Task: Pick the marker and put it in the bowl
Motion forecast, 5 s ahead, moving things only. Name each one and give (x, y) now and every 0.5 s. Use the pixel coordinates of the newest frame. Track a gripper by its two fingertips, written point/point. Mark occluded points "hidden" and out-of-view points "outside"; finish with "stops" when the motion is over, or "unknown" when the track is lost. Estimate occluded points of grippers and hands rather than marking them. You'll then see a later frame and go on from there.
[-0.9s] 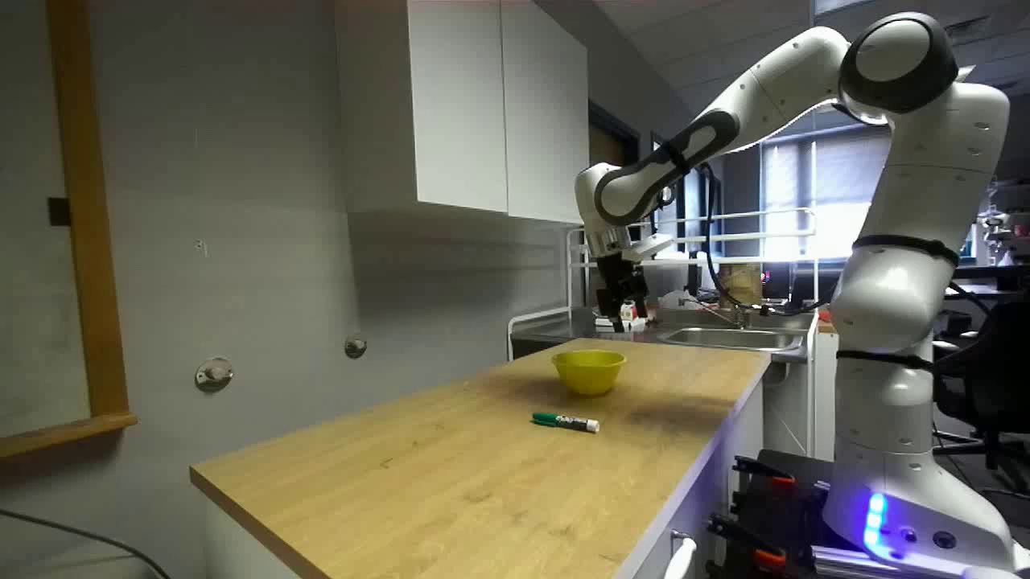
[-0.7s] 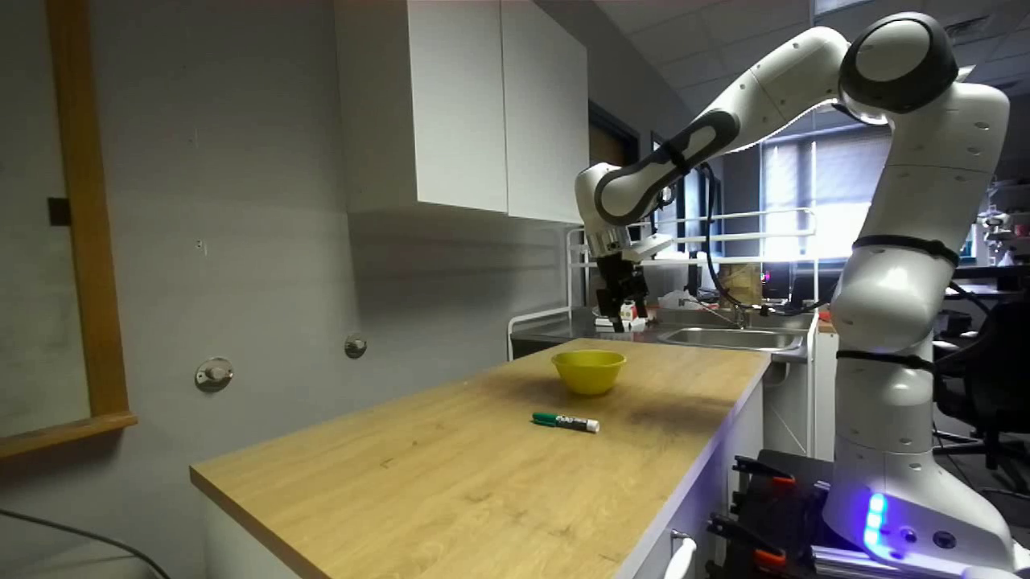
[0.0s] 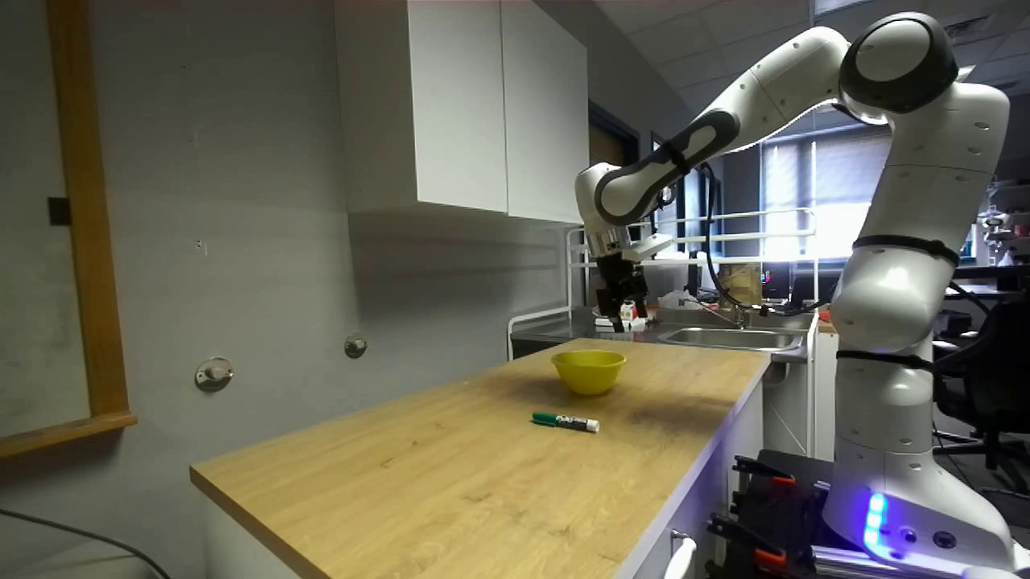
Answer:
green-capped marker: (565, 423) (565, 423) (565, 423) (565, 423) (565, 423) (565, 423) (565, 423) (565, 423) (565, 422) (563, 418) (561, 386)
gripper: (643, 316)/(621, 330) (623, 313)/(603, 327) (574, 313)/(556, 332) (545, 345)/(531, 361) (554, 372)/(543, 384) (571, 385)/(561, 399) (564, 389)/(558, 404) (563, 402)/(558, 420) (559, 413)/(555, 429) (554, 414)/(553, 420) (552, 393)/(550, 398)

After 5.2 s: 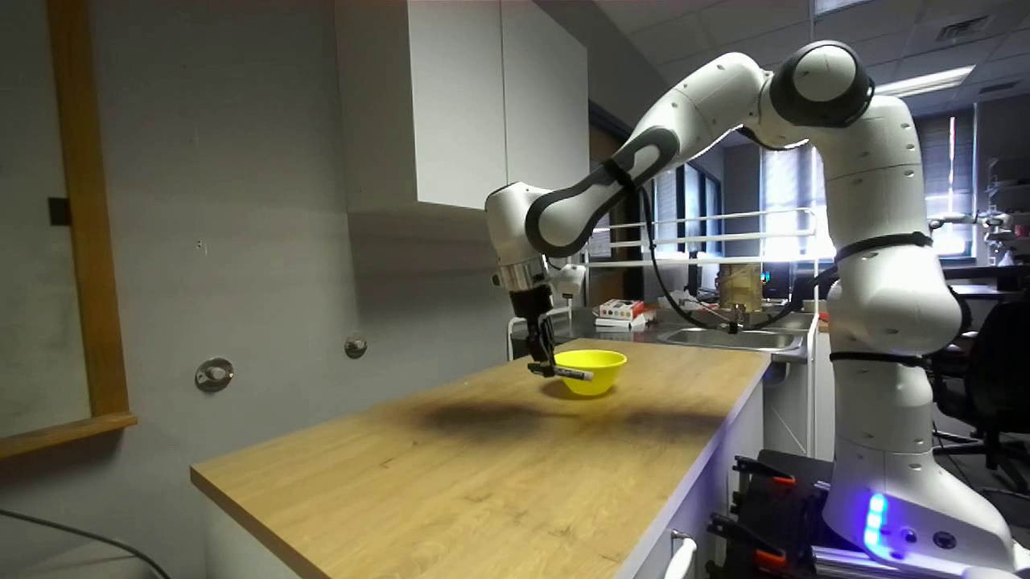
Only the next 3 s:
green-capped marker: (560, 372) (561, 315) (559, 314) (563, 339) (571, 348) (574, 353) (580, 367)
gripper: (551, 369)/(549, 374) (554, 309)/(550, 313) (556, 308)/(549, 312) (564, 334)/(557, 339) (575, 347)/(567, 351) (586, 351)/(573, 357) (596, 340)/(564, 353)

